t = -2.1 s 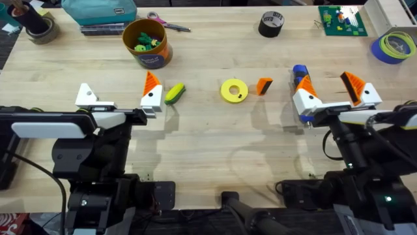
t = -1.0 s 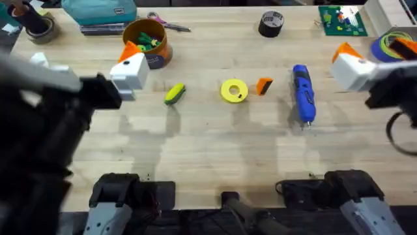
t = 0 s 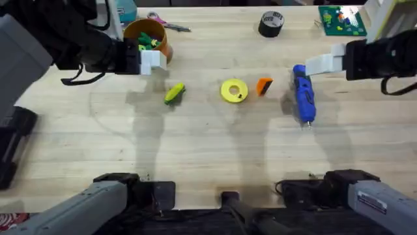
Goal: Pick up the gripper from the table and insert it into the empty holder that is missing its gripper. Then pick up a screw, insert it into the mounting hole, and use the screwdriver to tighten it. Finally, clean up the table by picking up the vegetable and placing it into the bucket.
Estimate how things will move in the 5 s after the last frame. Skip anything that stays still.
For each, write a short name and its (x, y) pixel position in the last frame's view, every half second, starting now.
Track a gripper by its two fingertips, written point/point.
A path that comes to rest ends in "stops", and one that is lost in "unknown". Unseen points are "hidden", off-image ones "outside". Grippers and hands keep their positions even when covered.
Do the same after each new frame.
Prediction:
left gripper: (130, 59)/(162, 65) (147, 72)/(173, 83) (160, 83)/(183, 97) (166, 87)/(175, 93) (164, 67)/(173, 73) (154, 49)/(169, 58) (141, 41)/(182, 59) (142, 37)/(184, 54) (139, 25)/(184, 40) (129, 20)/(179, 30) (105, 31)/(161, 32)
right gripper: (315, 71)/(349, 72) (315, 70)/(349, 70) (315, 70)/(349, 70) (315, 70)/(349, 70) (315, 70)/(349, 70) (315, 70)/(349, 70) (315, 74)/(349, 74) (314, 93)/(348, 90) (316, 113)/(350, 108) (317, 117)/(351, 112) (317, 117)/(351, 112)

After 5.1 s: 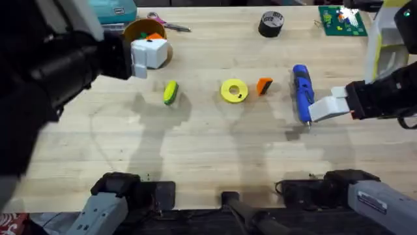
left gripper: (99, 33)/(156, 33) (88, 39)/(165, 44) (106, 66)/(174, 72) (132, 77)/(190, 100) (159, 89)/(207, 128) (175, 96)/(216, 145) stops
right gripper: (317, 117)/(351, 112) (317, 117)/(351, 112) (317, 117)/(351, 112) (317, 117)/(351, 112) (317, 117)/(351, 112) (316, 116)/(350, 112) (314, 113)/(347, 112) (312, 111)/(345, 112) (297, 101)/(330, 101) (272, 87)/(308, 83) (252, 76)/(288, 70)

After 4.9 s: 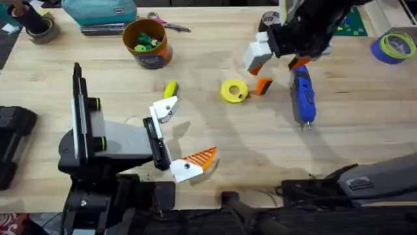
orange gripper fingertip with black pad: (264, 86) (264, 86) (264, 86) (264, 86) (264, 86) (269, 67) (246, 48) (225, 59) (218, 83) (211, 104) (205, 109)
right gripper: (253, 75)/(289, 69) (250, 81)/(284, 74) (251, 86)/(278, 80) (255, 90)/(272, 86) (260, 89)/(269, 88) (266, 68)/(272, 70) (245, 48)/(248, 54) (227, 58)/(229, 65) (222, 83)/(225, 90) (217, 104)/(220, 111) (211, 109)/(214, 116)

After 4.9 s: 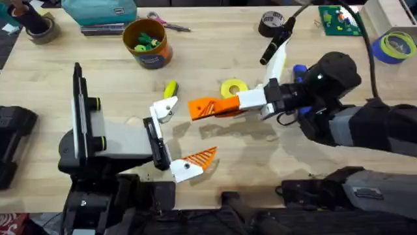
orange gripper fingertip with black pad: (205, 108) (203, 110) (199, 111) (196, 110) (194, 110) (190, 114) (189, 116) (186, 114) (182, 111) (178, 109) (178, 109)
right gripper: (212, 108)/(214, 116) (208, 110)/(211, 117) (205, 111)/(207, 118) (202, 110)/(205, 118) (199, 110)/(203, 117) (196, 114)/(199, 121) (194, 116)/(197, 123) (190, 113)/(193, 121) (185, 110)/(188, 118) (180, 107)/(184, 116) (180, 106)/(184, 116)

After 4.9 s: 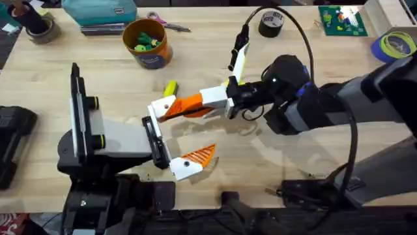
left gripper: (175, 95)/(216, 144) (200, 108)/(216, 146) stops
right gripper: (180, 107)/(184, 116) (177, 103)/(183, 119) (205, 87)/(212, 105) (233, 70)/(242, 90) (256, 66)/(272, 81) (263, 90)/(286, 95) (257, 104)/(281, 106) (247, 112)/(269, 106) (239, 109)/(261, 101) (232, 105)/(255, 95) (228, 103)/(250, 92)

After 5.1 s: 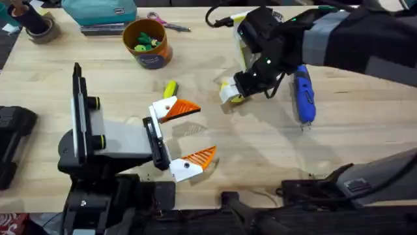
small black screw: (240, 96) (240, 96) hidden hidden hidden (240, 55) (236, 52) (229, 46) hidden hidden hidden
right gripper: (227, 102)/(250, 92) (231, 102)/(247, 93) (235, 100)/(243, 95) (237, 98)/(242, 95) (238, 92)/(241, 90) (239, 64)/(242, 63) (235, 50)/(238, 49) (229, 44)/(232, 42) (190, 75)/(194, 74) (173, 91)/(177, 91) (169, 97)/(173, 97)

